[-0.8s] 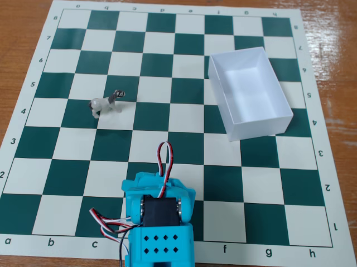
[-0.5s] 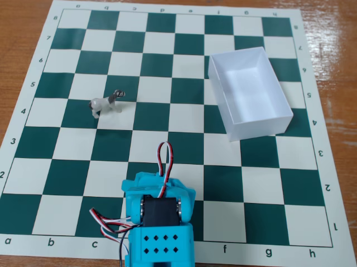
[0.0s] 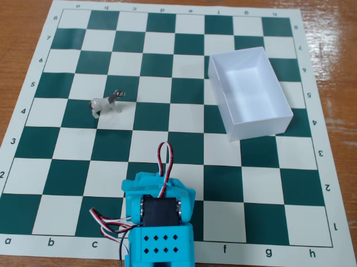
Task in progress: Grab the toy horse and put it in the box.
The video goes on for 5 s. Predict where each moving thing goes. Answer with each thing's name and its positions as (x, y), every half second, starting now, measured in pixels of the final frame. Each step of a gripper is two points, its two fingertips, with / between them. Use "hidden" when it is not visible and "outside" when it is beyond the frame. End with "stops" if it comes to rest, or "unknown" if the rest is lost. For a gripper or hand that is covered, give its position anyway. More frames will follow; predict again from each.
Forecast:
gray and white toy horse: (106, 103) (106, 103) (106, 103) (106, 103) hidden hidden hidden (106, 103) (111, 101) (115, 100) hidden
gripper: outside outside outside outside (151, 225)/(133, 258) (138, 191)/(118, 213) (133, 177)/(112, 194) (132, 175)/(112, 189) (133, 174)/(131, 176) (140, 169)/(137, 171) (172, 169)/(169, 172)

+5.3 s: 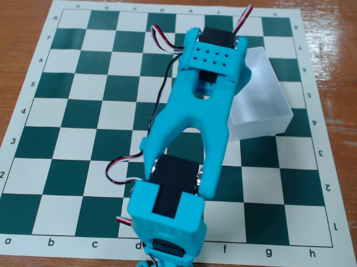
gray and white toy horse: hidden (249, 56) hidden (234, 86) stops
gripper: (199, 157)/(196, 160) (228, 122)/(226, 126) (240, 99)/(234, 112) (236, 115)/(227, 134) (200, 186)/(190, 207) (174, 242)/(163, 266) (171, 265)/outside outside stops

